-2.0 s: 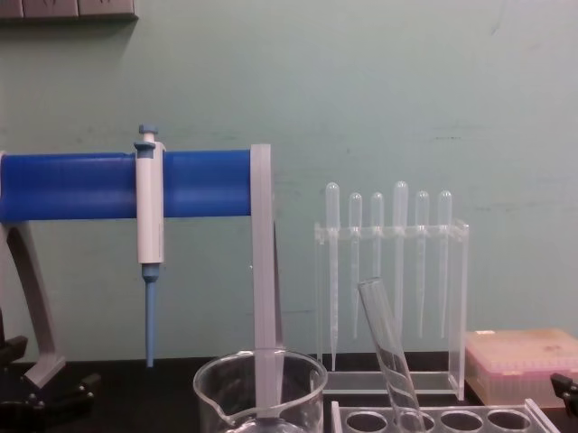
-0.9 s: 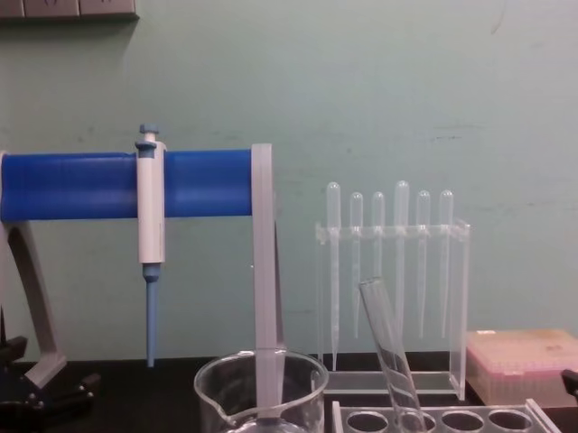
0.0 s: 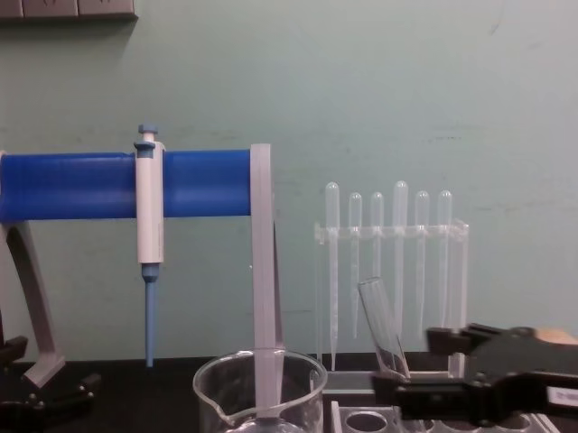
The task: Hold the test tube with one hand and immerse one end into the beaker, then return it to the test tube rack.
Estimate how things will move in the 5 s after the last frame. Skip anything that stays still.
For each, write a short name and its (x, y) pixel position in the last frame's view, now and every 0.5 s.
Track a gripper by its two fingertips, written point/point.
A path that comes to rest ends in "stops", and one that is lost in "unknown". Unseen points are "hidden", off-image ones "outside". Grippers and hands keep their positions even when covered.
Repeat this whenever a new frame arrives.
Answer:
glass test tube: (406, 403) (406, 403) (407, 395) (412, 358) (416, 332) (419, 306) (422, 286) stops
robot's right gripper: (383, 389)/(433, 341) (353, 377)/(394, 337) (362, 365)/(381, 347) (386, 274)/(399, 267) (397, 221)/(410, 216) (396, 224)/(409, 219) stops

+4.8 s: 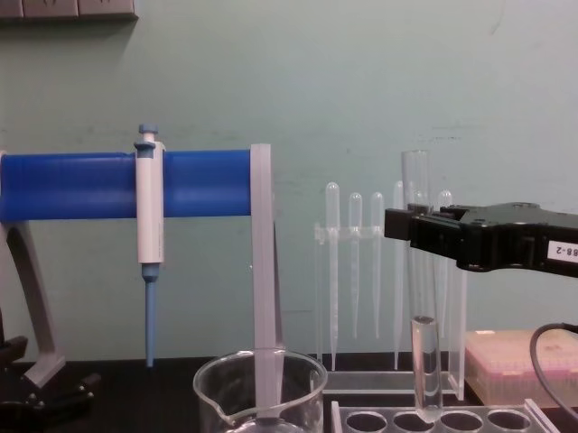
glass test tube: (422, 286) (422, 286) (346, 223) (300, 288) (264, 342) (264, 349) (264, 355) stops
robot's right gripper: (395, 226)/(408, 221) (395, 225)/(408, 220) (311, 161)/(325, 156) (242, 216)/(258, 210) (235, 293)/(250, 284) (238, 300)/(254, 291) stops

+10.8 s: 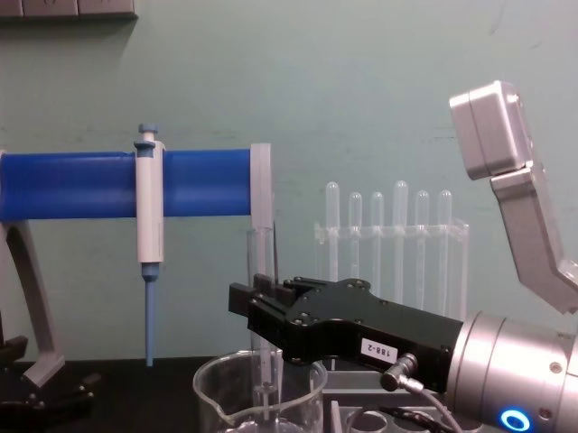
glass test tube: (265, 358) (265, 358) (265, 358) (265, 358) (265, 358) (265, 358) (265, 344) (283, 255) (356, 146) (433, 242) (424, 318)
robot's right gripper: (238, 298)/(254, 289) (238, 298)/(254, 289) (238, 298)/(254, 289) (238, 298)/(254, 289) (238, 298)/(254, 289) (238, 298)/(254, 289) (238, 298)/(254, 289) (249, 179)/(265, 174) (355, 59)/(371, 56) (410, 188)/(425, 183) (400, 258)/(415, 251)

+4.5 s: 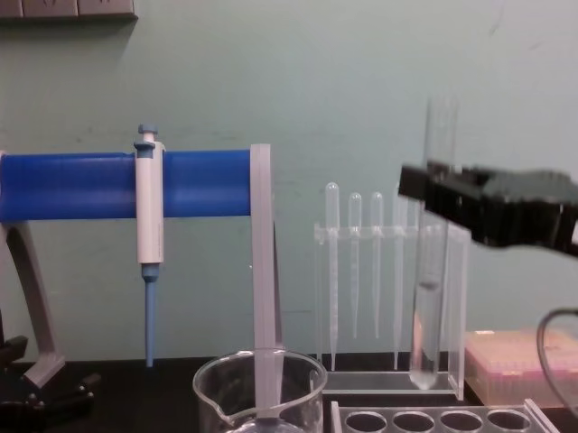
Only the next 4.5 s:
glass test tube: (433, 242) (424, 318) (425, 334) (418, 361) (411, 389) (405, 404) stops
robot's right gripper: (410, 188)/(425, 183) (400, 258)/(415, 251) (398, 276)/(413, 269) (387, 313)/(401, 304) (377, 340)/(391, 330) (379, 357)/(419, 328) (493, 378)/(563, 337) outside outside outside

